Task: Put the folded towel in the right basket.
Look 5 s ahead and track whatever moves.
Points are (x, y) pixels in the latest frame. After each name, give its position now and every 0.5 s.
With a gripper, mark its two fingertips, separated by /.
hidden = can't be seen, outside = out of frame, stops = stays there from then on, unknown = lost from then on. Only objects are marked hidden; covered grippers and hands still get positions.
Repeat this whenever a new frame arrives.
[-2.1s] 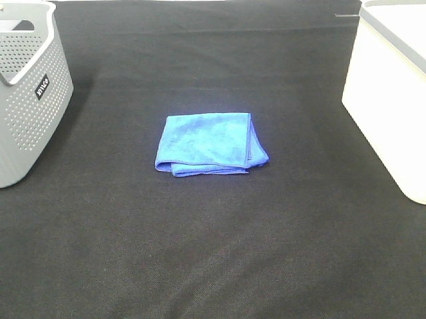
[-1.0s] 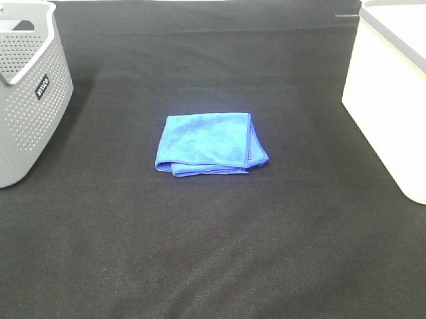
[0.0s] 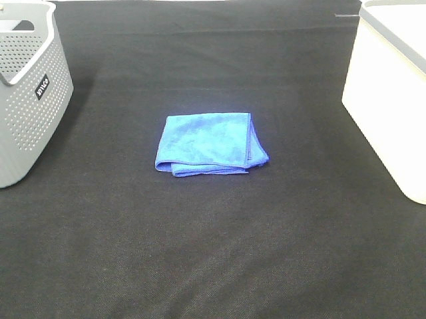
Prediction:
black robot gripper: outside outside outside outside outside outside outside (235, 108)/(280, 123) (242, 125)/(284, 140) (239, 130)/(279, 146) (210, 137)/(239, 146)

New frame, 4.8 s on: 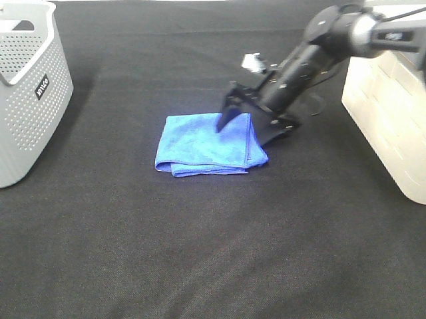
folded blue towel: (209, 144) (193, 146) (195, 148) (281, 73) (356, 8) hidden hidden hidden hidden hidden hidden
black robot gripper: (218, 131)/(260, 146) (199, 145)/(212, 148) (206, 148)/(212, 150) outside outside outside outside outside outside outside outside

